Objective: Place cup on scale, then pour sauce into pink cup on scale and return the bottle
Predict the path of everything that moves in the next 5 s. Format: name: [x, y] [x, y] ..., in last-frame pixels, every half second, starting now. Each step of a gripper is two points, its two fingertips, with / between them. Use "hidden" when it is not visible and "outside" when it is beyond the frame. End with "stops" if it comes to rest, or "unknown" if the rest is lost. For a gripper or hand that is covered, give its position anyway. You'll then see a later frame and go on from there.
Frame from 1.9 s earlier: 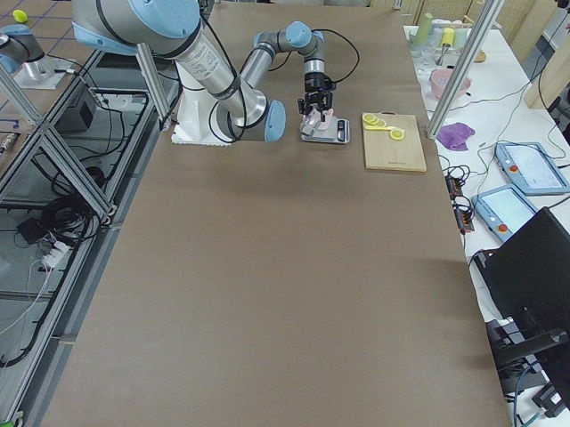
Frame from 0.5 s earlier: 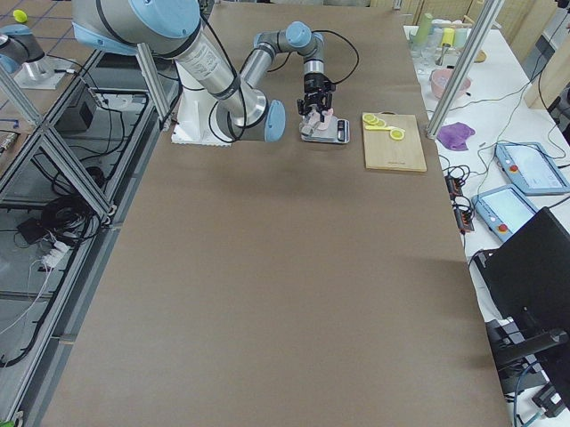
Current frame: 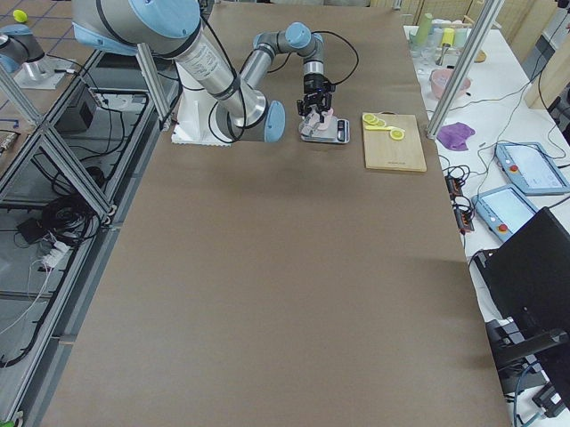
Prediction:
clear glass sauce bottle: [312, 122] [311, 122] [311, 122] [311, 122] [310, 121] [308, 120] [309, 120] [314, 122] [318, 125] [319, 132] [319, 139]
black robot gripper: [305, 118]/[322, 119] [304, 118]/[322, 120] [304, 118]/[322, 120] [304, 118]/[322, 120] [303, 116]/[320, 118] [302, 113]/[319, 115] [302, 112]/[319, 115] [307, 115]/[324, 119] [311, 118]/[328, 124] [312, 126]/[329, 130] [313, 133]/[329, 137]

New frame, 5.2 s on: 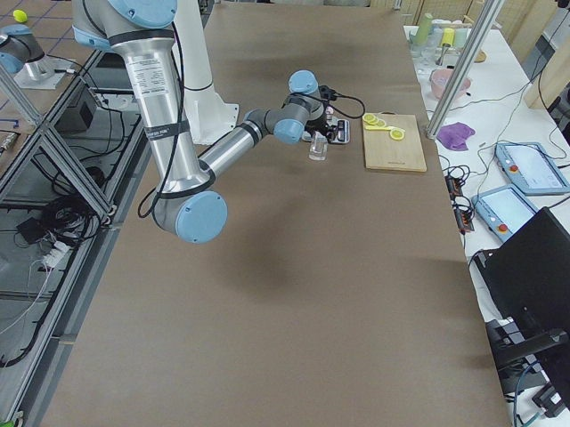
clear glass sauce bottle: [320, 141] [321, 147] [323, 153] [324, 158] [325, 161] [325, 165] stops
black robot gripper: [313, 135]/[330, 140] [315, 141]/[331, 145] [316, 146]/[331, 150] [317, 151]/[332, 155] [318, 155]/[333, 158] [318, 159]/[333, 161] [317, 163]/[333, 165] stops

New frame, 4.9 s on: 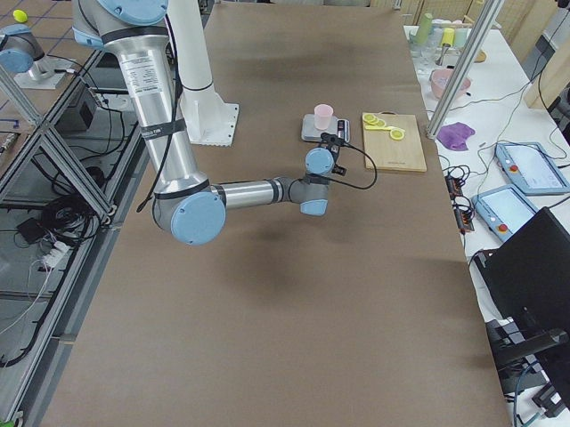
black robot gripper: [316, 165]/[333, 167] [315, 169]/[335, 171] [313, 174]/[336, 177] [313, 178]/[338, 183] [319, 183]/[341, 189] [325, 187]/[344, 196] [337, 199]/[353, 210] [354, 217]/[365, 228] [371, 234]/[377, 246] [375, 241]/[377, 252] [363, 253]/[363, 264]

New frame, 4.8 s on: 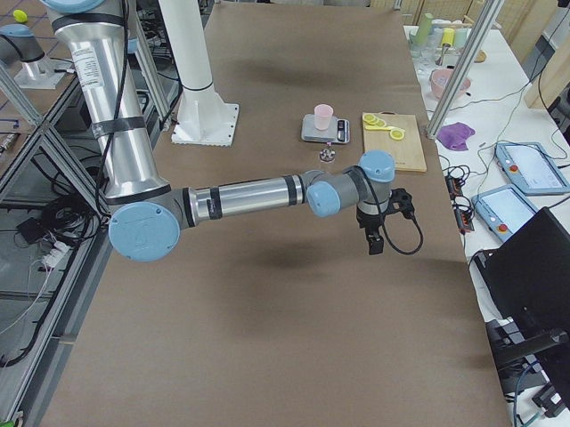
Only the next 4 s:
black robot gripper: [375, 244]/[376, 254] [351, 263]/[349, 273] [336, 277]/[334, 288] [326, 288]/[324, 299] [317, 297]/[316, 308] [312, 295]/[312, 307] [308, 294]/[307, 305] stops

